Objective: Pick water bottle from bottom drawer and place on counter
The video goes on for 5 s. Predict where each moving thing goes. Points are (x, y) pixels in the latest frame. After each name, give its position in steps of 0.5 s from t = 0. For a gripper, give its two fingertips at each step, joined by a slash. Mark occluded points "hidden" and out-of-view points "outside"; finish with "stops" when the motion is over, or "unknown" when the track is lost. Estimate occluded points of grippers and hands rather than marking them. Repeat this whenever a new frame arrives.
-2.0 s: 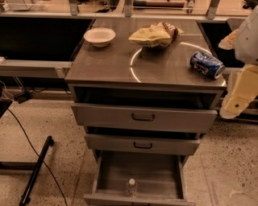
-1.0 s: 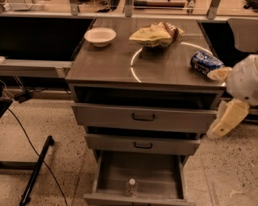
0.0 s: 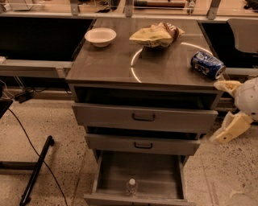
robot gripper: (214, 85)/(212, 140) (209, 104)/(205, 156) (205, 112)/(202, 163) (199, 122)/(196, 172) (195, 134)/(192, 182) (191, 135)/(189, 183) (179, 145)/(180, 190) (172, 153)/(178, 198) (167, 156)/(177, 199) (161, 163)/(168, 204) (159, 166)/(163, 204)

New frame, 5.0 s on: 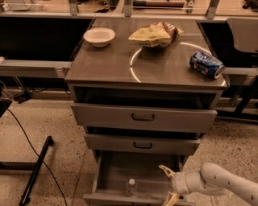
robot gripper: (159, 166)/(163, 204) (160, 164)/(158, 202) (160, 162)/(154, 199) (158, 162)/(150, 197) (153, 164)/(147, 199) (146, 166)/(143, 202) (141, 167)/(139, 204) (135, 169)/(134, 204) (130, 169)/(129, 204) (127, 171)/(124, 203) (123, 177)/(121, 197)

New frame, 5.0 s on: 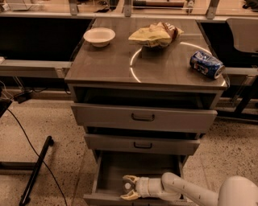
clear plastic water bottle: (129, 188) (128, 188) (128, 192) (127, 200) (124, 203) (125, 188) (131, 168) (135, 162) (136, 157) (140, 154) (141, 151)
robot gripper: (123, 177)/(121, 197) (122, 181)/(121, 196) (120, 185)/(121, 200) (118, 194)/(121, 204) (115, 198)/(117, 204) (118, 182)/(119, 195) (125, 161)/(125, 175) (129, 154)/(129, 168) (130, 148)/(129, 163) (135, 144)/(133, 157) (135, 140)/(133, 153)

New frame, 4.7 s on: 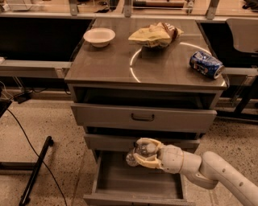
clear plastic water bottle: (141, 153) (140, 150) (139, 148) (138, 146) (134, 136) (132, 96) (134, 72) (136, 62) (139, 60) (145, 58) (154, 57)
robot gripper: (136, 142)/(134, 155) (135, 139)/(133, 151) (134, 135)/(131, 148) (133, 132)/(130, 146) (127, 121)/(125, 135) (125, 79)/(120, 93) (126, 54)/(120, 66) (129, 43)/(121, 54) (132, 41)/(123, 51) (140, 38)/(129, 47) (150, 36)/(139, 44)

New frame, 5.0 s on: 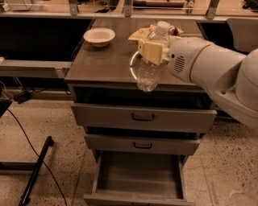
clear plastic water bottle: (154, 57) (161, 49) (169, 35) (180, 24) (183, 32) (180, 39) (170, 43) (168, 47) (167, 50) stops
robot gripper: (150, 36)/(139, 44) (158, 28)/(147, 35) (168, 13)/(156, 20) (178, 3)/(167, 9) (183, 11)/(172, 17) (180, 19)/(170, 26) (170, 23)/(160, 30) (166, 29)/(158, 36) (166, 28)/(153, 41) (170, 24)/(150, 43) (182, 22)/(155, 44)

